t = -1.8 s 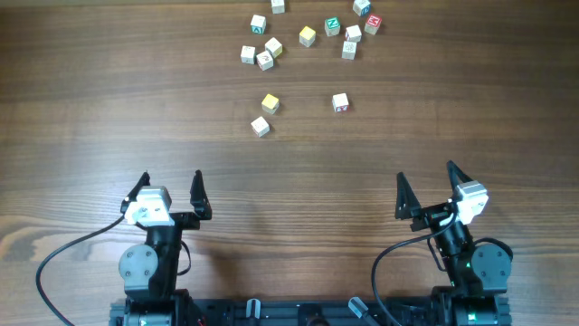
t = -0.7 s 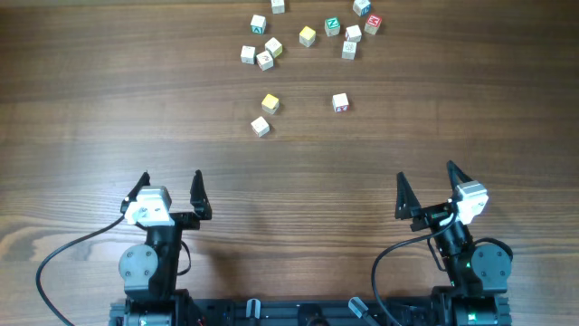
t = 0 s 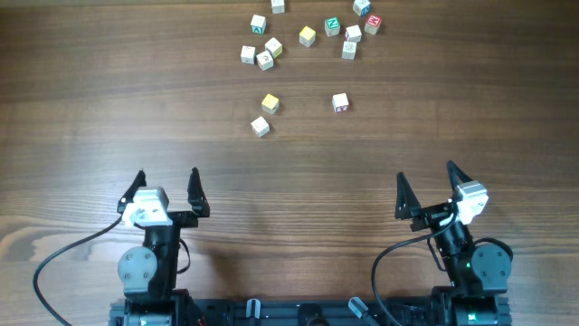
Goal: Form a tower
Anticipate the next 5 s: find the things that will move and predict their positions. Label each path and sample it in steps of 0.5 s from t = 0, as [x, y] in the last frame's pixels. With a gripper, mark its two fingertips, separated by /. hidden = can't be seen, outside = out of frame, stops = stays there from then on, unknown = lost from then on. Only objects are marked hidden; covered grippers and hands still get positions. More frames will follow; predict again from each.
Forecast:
robot's left gripper: [144, 172]/[194, 169] [150, 164]/[202, 169] [123, 66]/[183, 67] [210, 15]/[260, 19] [251, 64]/[288, 53] [257, 69]/[284, 58] [257, 70]/[265, 68] [186, 68]/[197, 66] [200, 161]/[207, 159] [212, 189]/[220, 187] [193, 171]/[213, 168]

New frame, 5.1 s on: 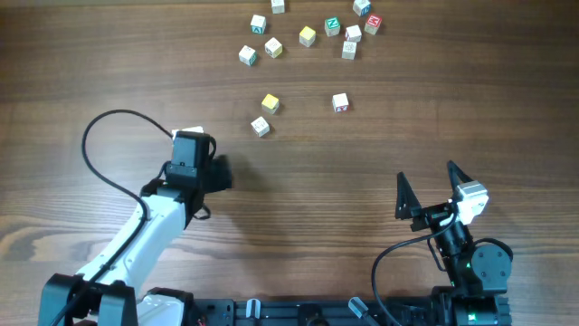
robot's left gripper: [187, 173]/[220, 168] [205, 190]/[234, 173] [202, 157]/[214, 155] [194, 117]/[238, 120] [236, 117]/[268, 129] [254, 123]/[258, 124] [184, 145]/[192, 144] [205, 164]/[213, 162] [203, 162]/[211, 161] [196, 166]/[203, 166] [202, 170]/[210, 170]

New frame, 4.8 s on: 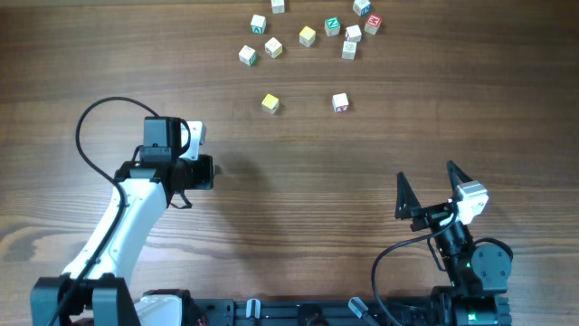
robot's left gripper: [201, 170]/[209, 170] [201, 166]/[211, 167] [155, 104]/[205, 102] [149, 126]/[200, 121] [143, 122]/[196, 117] [143, 143]/[195, 136] [140, 144]/[192, 136] [82, 181]/[121, 143] [92, 185]/[129, 146] [41, 212]/[64, 158] [46, 208]/[69, 156]
robot's right gripper: [401, 174]/[447, 162] [401, 174]/[447, 162] [401, 174]/[447, 162] [406, 172]/[450, 155] [373, 107]/[402, 89] [355, 94]/[374, 105] [296, 51]/[336, 42] [256, 118]/[278, 91] [252, 86]/[261, 81] [195, 164]/[201, 154] [195, 171]/[199, 159]

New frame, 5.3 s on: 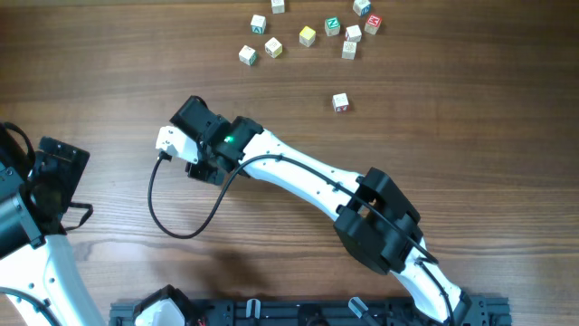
robot's left gripper: [46, 208]/[69, 156] [46, 208]/[69, 156] [46, 208]/[69, 156] [46, 208]/[69, 156] [46, 208]/[69, 156] [46, 208]/[69, 156] [149, 135]/[191, 124] [189, 145]/[226, 159] [182, 150]/[220, 161] stops
robot's right gripper: [195, 170]/[198, 157] [198, 165]/[202, 151] [197, 180]/[205, 139] [201, 180]/[209, 144] [207, 172]/[210, 156] [205, 184]/[214, 146] [312, 92]/[354, 75] [330, 91]/[372, 79] stops

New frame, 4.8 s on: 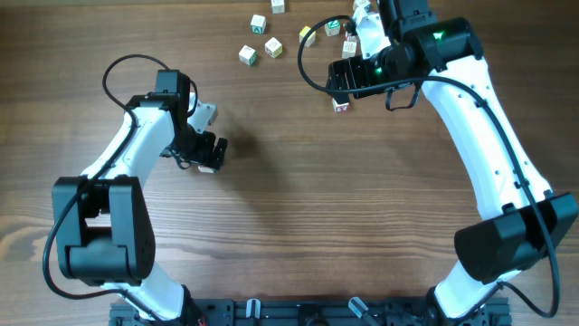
robot's left gripper: [183, 152]/[221, 162] [186, 156]/[222, 166] [194, 162]/[214, 167] [199, 165]/[210, 167] [193, 167]/[217, 170] [178, 149]/[221, 152] [136, 124]/[190, 116] [17, 189]/[67, 143] outside/[42, 149] [16, 199]/[51, 144] outside/[15, 140]
robot's right gripper: [329, 88]/[372, 76] [329, 88]/[372, 76] [329, 88]/[372, 76] [329, 87]/[371, 75] [329, 87]/[371, 75] [329, 86]/[371, 74] [300, 100]/[334, 84] [230, 88]/[261, 53] [191, 163]/[204, 122] [185, 162]/[194, 121] [163, 135]/[178, 88]

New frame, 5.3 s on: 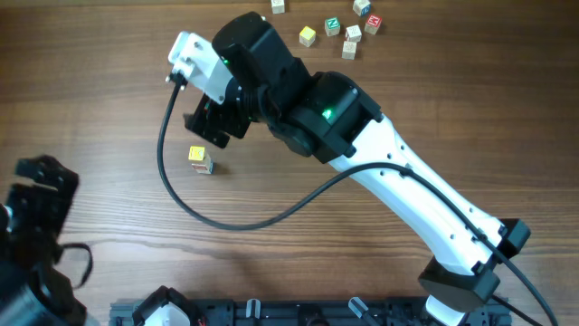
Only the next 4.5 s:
robot's left gripper: [24, 213]/[47, 157] [23, 210]/[53, 156] [26, 222]/[55, 167] stops
robot's right gripper: [186, 115]/[213, 58] [175, 131]/[195, 88] [180, 169]/[186, 127] [194, 176]/[199, 136] [200, 171]/[204, 142] [202, 170]/[205, 146] [204, 169]/[207, 150] [205, 167]/[207, 152] [209, 182]/[217, 144] [263, 105]/[292, 76]

